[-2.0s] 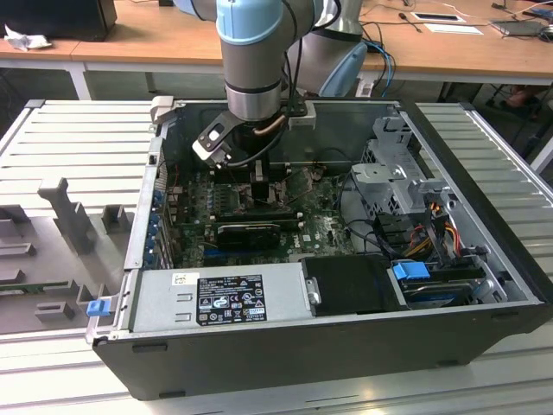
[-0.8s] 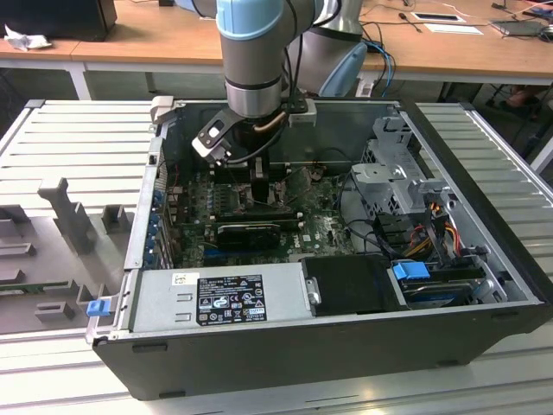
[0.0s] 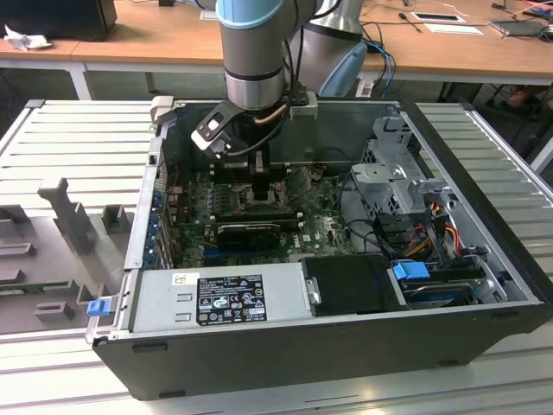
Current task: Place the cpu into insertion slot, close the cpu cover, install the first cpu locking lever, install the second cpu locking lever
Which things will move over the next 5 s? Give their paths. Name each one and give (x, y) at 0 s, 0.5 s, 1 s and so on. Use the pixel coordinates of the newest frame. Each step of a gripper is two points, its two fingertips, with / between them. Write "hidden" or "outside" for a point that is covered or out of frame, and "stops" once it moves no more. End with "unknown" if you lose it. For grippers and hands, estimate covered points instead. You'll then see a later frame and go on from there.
gripper: (261, 201)/(260, 181) (263, 195)/(262, 188) (263, 191)/(263, 191) (263, 190)/(263, 190) (263, 189)/(263, 189) (263, 188)/(263, 188) (265, 188)/(265, 188) stops

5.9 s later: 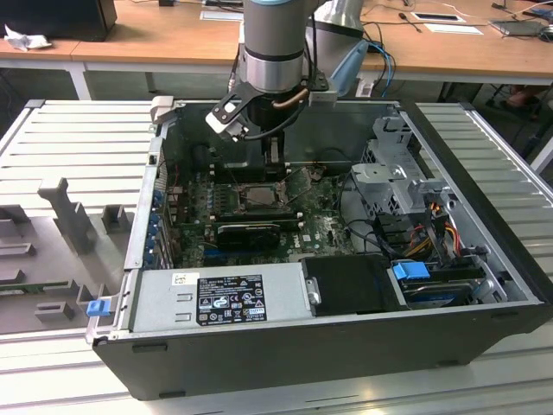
gripper: (272, 181)/(272, 181) (274, 180)/(274, 179) (276, 178)/(276, 178) (278, 174)/(278, 174) (287, 174)/(287, 174) (294, 174)/(294, 174) (301, 174)/(301, 174) (310, 175)/(310, 174) (314, 175)/(314, 174) (318, 175)/(318, 175) (321, 176)/(321, 176)

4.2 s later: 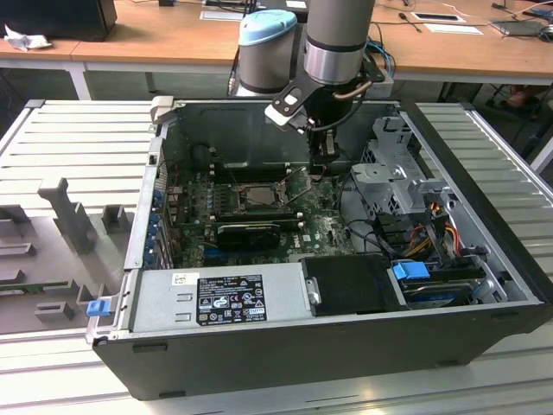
metal CPU socket cover: (296, 185) (296, 185) (296, 185) (295, 185) (292, 185) (289, 184) (286, 184) (283, 184) (282, 184) (281, 184) (273, 189)
gripper: (315, 175)/(315, 174) (320, 175)/(320, 175) (320, 178)/(320, 178) (318, 179)/(318, 179) (315, 179)/(315, 179) (310, 179)/(310, 179) (306, 178)/(306, 178) (304, 178)/(304, 178) (302, 178)/(302, 178) (297, 178)/(297, 178) (288, 178)/(288, 178)

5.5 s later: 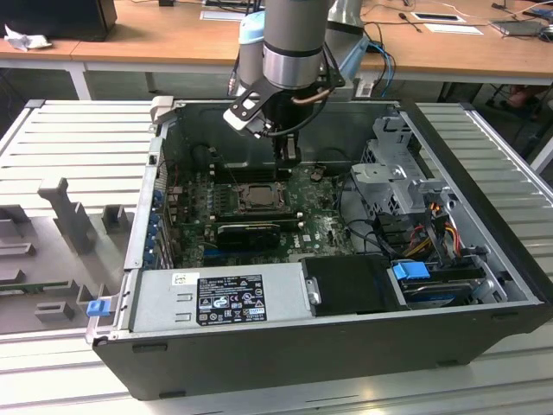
gripper: (281, 178)/(281, 178) (278, 182)/(278, 182) (275, 185)/(275, 185) (272, 186)/(272, 186) (266, 187)/(266, 187) (262, 189)/(262, 189) stops

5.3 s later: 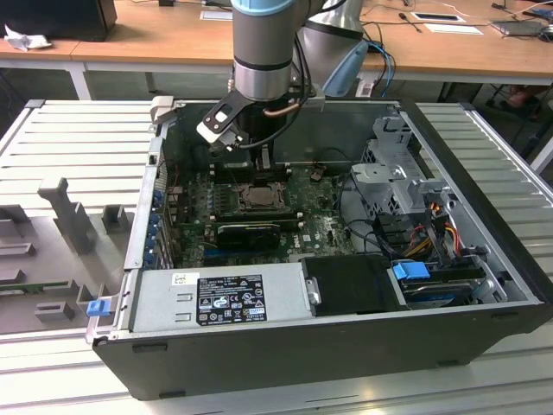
gripper: (260, 186)/(260, 186) (260, 185)/(260, 185) (260, 184)/(260, 183) (260, 183)/(260, 182) (260, 181)/(260, 181) (260, 180)/(260, 179) (260, 178)/(260, 178) (260, 177)/(260, 177) stops

